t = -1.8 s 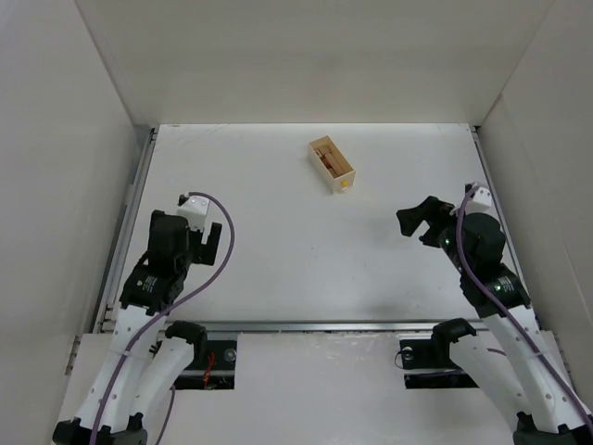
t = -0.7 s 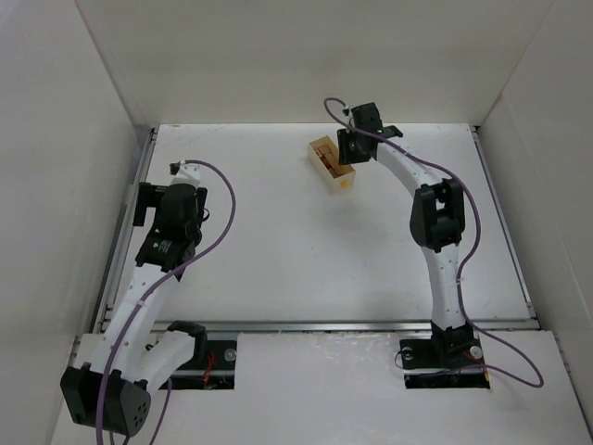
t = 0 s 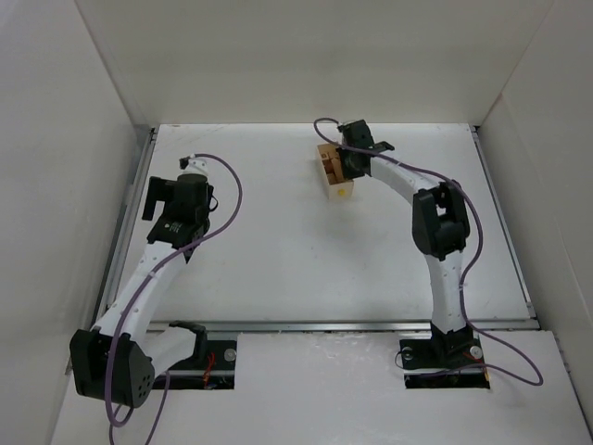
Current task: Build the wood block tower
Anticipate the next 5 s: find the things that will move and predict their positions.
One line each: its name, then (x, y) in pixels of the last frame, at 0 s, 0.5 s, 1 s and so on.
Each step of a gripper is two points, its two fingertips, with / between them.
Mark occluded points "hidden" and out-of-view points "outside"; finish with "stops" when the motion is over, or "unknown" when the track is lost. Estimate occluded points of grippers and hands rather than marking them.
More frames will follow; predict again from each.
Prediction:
wooden box with yellow knob: (335, 171) (365, 204) (365, 213) (364, 223) (362, 225) (363, 223) (363, 223) (363, 223) (371, 220) (383, 208) (377, 198)
long light wood block: (337, 170) hidden hidden (322, 220) stops
small wood cube: (326, 161) hidden hidden hidden hidden (340, 205) stops
robot's right gripper: (349, 175)/(349, 175) (386, 207)/(386, 207) (356, 229)/(369, 220) (337, 212)/(368, 207) (346, 220)/(376, 220) (349, 216)/(380, 216) (353, 212)/(384, 211) (351, 212)/(375, 213) (355, 210)/(379, 210) (379, 205)/(402, 201) (387, 199)/(409, 195)

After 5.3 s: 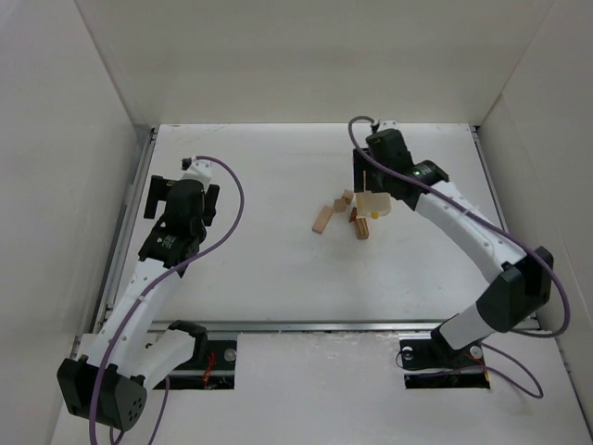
wooden box with yellow knob: (372, 192) (320, 214) (298, 221) (298, 220) (293, 221) (288, 223) (262, 206) (236, 184) (234, 179) stops
robot's left gripper: (155, 199)/(194, 204) (203, 176)/(237, 193) (255, 187)/(275, 209) (262, 195)/(270, 202) (267, 203)/(268, 204) (261, 212)/(262, 212) (235, 209)/(237, 209) (207, 187)/(209, 187) (205, 184)/(218, 183) (201, 170)/(218, 169) (236, 170)/(255, 177)
robot's right gripper: (358, 181)/(385, 179) (300, 217)/(312, 213) (295, 217)/(305, 211) (295, 219)/(304, 214) (294, 217)/(304, 211) (298, 215)/(311, 210) (317, 193)/(338, 192) (343, 193)/(369, 192) (351, 220)/(376, 218) (352, 224)/(376, 222) (355, 229)/(364, 229)

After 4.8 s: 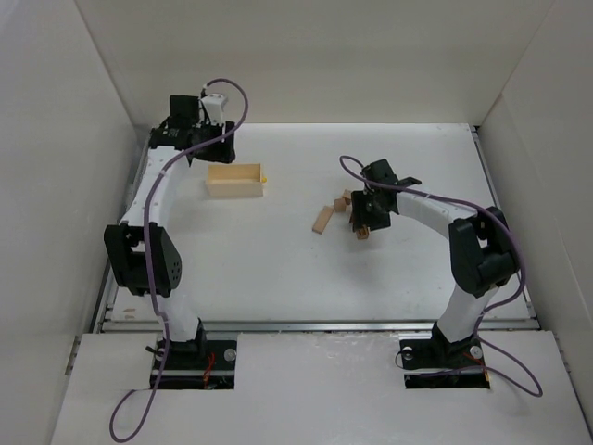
long light wood block: (322, 220) (322, 220) (322, 220) (322, 220) (321, 224) (324, 240) stops
striped brown wood block: (361, 228) (362, 225) (379, 225) (387, 224) (388, 224) (392, 223) (394, 222) (395, 222) (395, 216) (373, 192) (351, 210)
robot's left gripper: (215, 154)/(234, 157) (275, 188)/(293, 203) (309, 209)/(325, 225) (316, 217)/(330, 230) (316, 226)/(321, 232) (319, 242)/(320, 250) (322, 241)/(322, 249) (322, 228)/(321, 245) (322, 236)/(322, 252) (313, 192)/(318, 213) (327, 197)/(325, 224)
robot's right gripper: (354, 229)/(369, 229) (356, 227)/(365, 227) (382, 225)/(391, 226) (384, 225)/(393, 226) (385, 226)/(394, 227) (387, 225)/(396, 226) (391, 223)/(400, 224) (391, 222)/(400, 224) (390, 219)/(399, 220) (373, 193)/(381, 190) (346, 219)/(350, 208)

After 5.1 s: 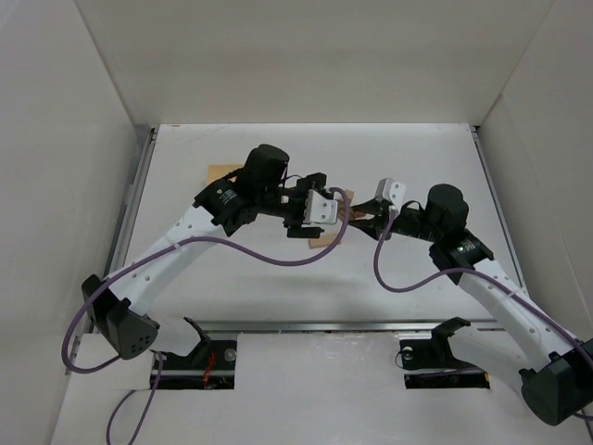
striped brown wood block: (348, 212) (345, 220) (338, 219) (308, 221) (258, 233) (251, 231) (251, 230) (251, 230) (257, 228) (280, 222) (304, 216)
robot's left gripper: (329, 199)/(325, 228) (344, 205)/(338, 230) (342, 214)/(339, 226) (298, 209)/(300, 219) (253, 229)/(257, 238) (250, 224)/(255, 233) (251, 224)/(255, 232) (251, 224)/(256, 232) (251, 224)/(256, 233) (253, 224)/(258, 233) (305, 210)/(307, 218)
robot's right gripper: (345, 220)/(349, 210) (341, 228)/(343, 216) (341, 227)/(343, 216) (339, 238)/(343, 208) (330, 240)/(327, 220) (329, 250)/(327, 234) (327, 244)/(328, 235) (325, 244)/(326, 230) (326, 243)/(328, 228) (327, 239)/(329, 224) (369, 193)/(390, 179)

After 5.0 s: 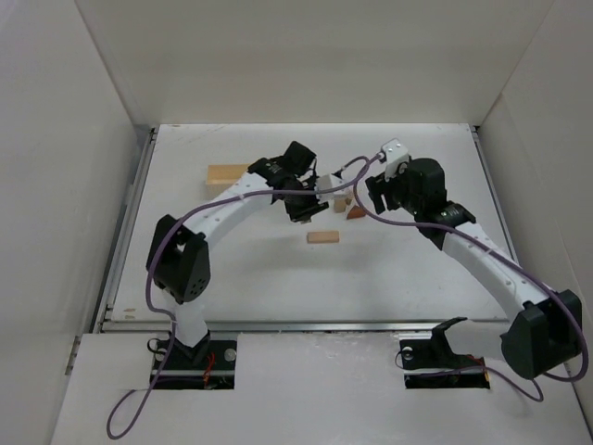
striped brown wood block: (305, 216) (313, 224) (316, 226) stops
robot's left gripper: (306, 210)/(307, 218) (314, 218)/(315, 226) (318, 224)/(318, 232) stops
robot's right gripper: (369, 193)/(390, 179) (418, 177)/(454, 179) stops

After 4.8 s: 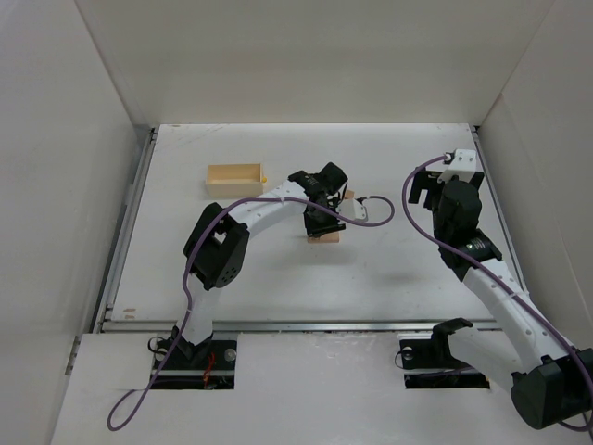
robot's left gripper: (318, 228)/(319, 236) (319, 226)/(321, 235) (325, 230)/(326, 238) (330, 225)/(330, 233) (328, 227)/(329, 236) (328, 227)/(329, 236) (327, 227)/(328, 236) (327, 227)/(328, 236) (325, 224)/(326, 237) (326, 216)/(329, 230) (324, 183)/(329, 198)
robot's right gripper: (420, 178)/(456, 181) (420, 178)/(456, 181) (419, 177)/(455, 180) (419, 177)/(455, 180) (419, 178)/(454, 180) (419, 178)/(454, 180) (419, 178)/(454, 180) (418, 178)/(454, 180) (418, 178)/(454, 181) (414, 180)/(449, 181) (400, 159)/(434, 161)

